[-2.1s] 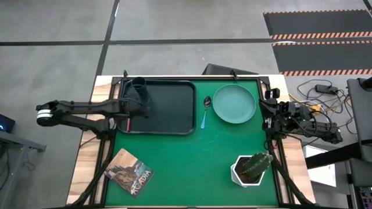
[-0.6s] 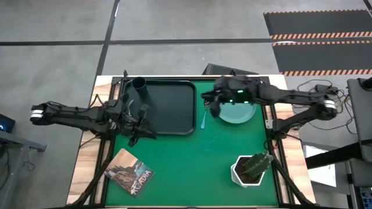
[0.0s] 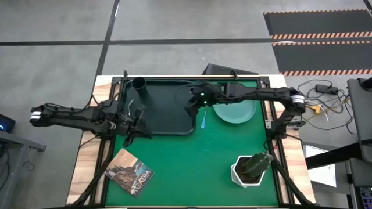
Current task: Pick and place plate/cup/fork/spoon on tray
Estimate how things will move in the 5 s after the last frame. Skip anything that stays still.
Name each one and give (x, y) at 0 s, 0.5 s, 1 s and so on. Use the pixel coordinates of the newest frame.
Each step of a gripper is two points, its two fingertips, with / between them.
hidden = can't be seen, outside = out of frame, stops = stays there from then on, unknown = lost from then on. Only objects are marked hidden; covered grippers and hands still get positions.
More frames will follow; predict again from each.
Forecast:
left gripper: (152, 139)/(153, 134) (146, 119)/(148, 114) (147, 112)/(148, 106) (148, 110)/(148, 103) (144, 108)/(142, 101) (141, 105)/(138, 98) (141, 104)/(138, 97) (142, 105)/(136, 100) (137, 115)/(128, 113) (135, 119)/(125, 118) (133, 120)/(125, 119)
right gripper: (191, 99)/(191, 90) (193, 101)/(192, 92) (194, 102)/(193, 93) (195, 104)/(195, 94) (198, 106)/(198, 96) (200, 109)/(202, 100) (199, 109)/(201, 100) (195, 107)/(197, 98) (196, 107)/(202, 99) (199, 107)/(206, 100) (199, 107)/(206, 100)

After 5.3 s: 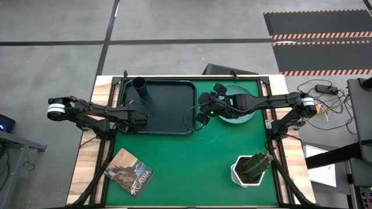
fork with pink handle: (129, 115) (133, 111) (151, 98) (167, 112) (169, 114) (171, 116) (173, 118) (175, 116) (180, 106) (182, 104) (182, 104)
left gripper: (133, 120)/(126, 120) (133, 116)/(130, 115) (149, 103)/(147, 102) (168, 115)/(167, 114) (171, 117)/(170, 115) (173, 119)/(172, 117) (175, 120)/(174, 118) (176, 119)/(176, 116) (174, 110)/(172, 106) (184, 112)/(179, 107) (182, 106)/(178, 103)
right gripper: (199, 107)/(206, 100) (199, 107)/(206, 101) (194, 109)/(199, 102) (184, 115)/(184, 107) (182, 114)/(181, 107) (179, 112)/(178, 107) (177, 111)/(176, 108) (178, 111)/(177, 109) (182, 102)/(183, 100) stops

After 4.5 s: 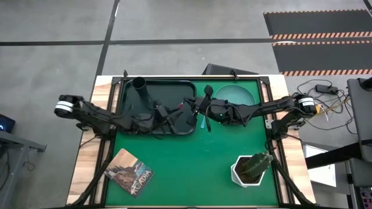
fork with pink handle: (182, 104) (182, 104) (182, 104) (182, 104) (182, 105) (180, 107) (180, 107) (158, 105) (135, 109) (131, 114) (131, 114)
left gripper: (184, 112)/(179, 107) (182, 106)/(178, 103) (182, 107)/(178, 104) (182, 107)/(178, 104) (183, 106)/(180, 105) (183, 106)/(180, 104) (183, 106)/(180, 105) (158, 108)/(156, 106) (136, 114)/(133, 113) (132, 117)/(129, 117) (134, 117)/(127, 117)
right gripper: (184, 100)/(185, 98) (184, 100)/(185, 98) (184, 100)/(185, 97) (184, 99)/(185, 97) (184, 99)/(185, 96) (183, 99)/(185, 96) (182, 98)/(184, 95) (191, 96)/(195, 88) (198, 93)/(203, 87) (202, 95)/(208, 88) (202, 95)/(208, 88)

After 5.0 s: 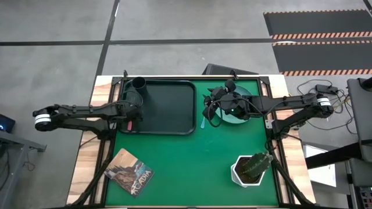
left gripper: (134, 117)/(127, 117) (142, 111)/(136, 109) (153, 105)/(149, 101) (162, 101)/(160, 96) (157, 104)/(155, 97) (153, 106)/(150, 99) stops
right gripper: (202, 95)/(208, 88) (204, 102)/(208, 95) (200, 110)/(204, 102) (187, 117)/(190, 107) (189, 117)/(192, 107) (191, 117)/(193, 107) (195, 119)/(201, 110) (197, 119)/(203, 111) (198, 119)/(204, 113) (200, 119)/(205, 115) (201, 118)/(205, 116)

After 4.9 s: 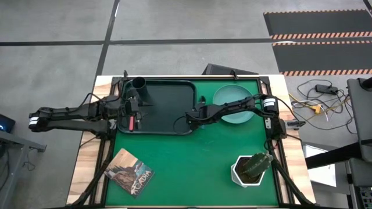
spoon with blue handle: (203, 112) (204, 113) (204, 114) (204, 114) (203, 113) (202, 112) (201, 112) (191, 113) (186, 113) (184, 112) (182, 113)
left gripper: (153, 105)/(150, 98) (153, 105)/(150, 98) (153, 105)/(150, 98) (154, 105)/(150, 98) (154, 105)/(151, 98) (155, 105)/(151, 98) (155, 105)/(152, 98) (160, 108)/(158, 102) (165, 110)/(165, 105) (170, 111)/(169, 106) (175, 109)/(173, 103)
right gripper: (201, 118)/(205, 117) (199, 117)/(206, 114) (200, 119)/(208, 116) (202, 121)/(207, 119) (202, 120)/(206, 119) (202, 119)/(205, 118) (202, 119)/(204, 118) (193, 118)/(195, 117) (187, 116)/(189, 114) (183, 112)/(185, 110) (179, 111)/(181, 109)

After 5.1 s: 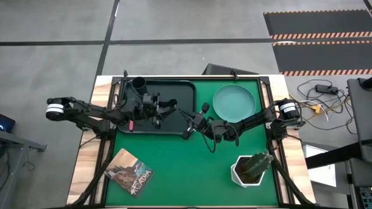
spoon with blue handle: (181, 113) (180, 111) (178, 109) (166, 112) (154, 114) (149, 115) (149, 115) (149, 114) hidden hidden hidden
left gripper: (176, 109)/(173, 103) (174, 104)/(173, 102) (172, 102)/(170, 100) (162, 103)/(160, 102) (152, 104)/(149, 103) (147, 104)/(144, 104) (146, 105)/(144, 105) (145, 105)/(143, 106) (147, 110)/(142, 110) (149, 115)/(142, 115) (150, 118)/(141, 118)
right gripper: (178, 110)/(180, 109) (178, 111)/(181, 110) (180, 117)/(186, 108) (189, 114)/(195, 105) (199, 110)/(204, 103) (202, 109)/(208, 102) stops

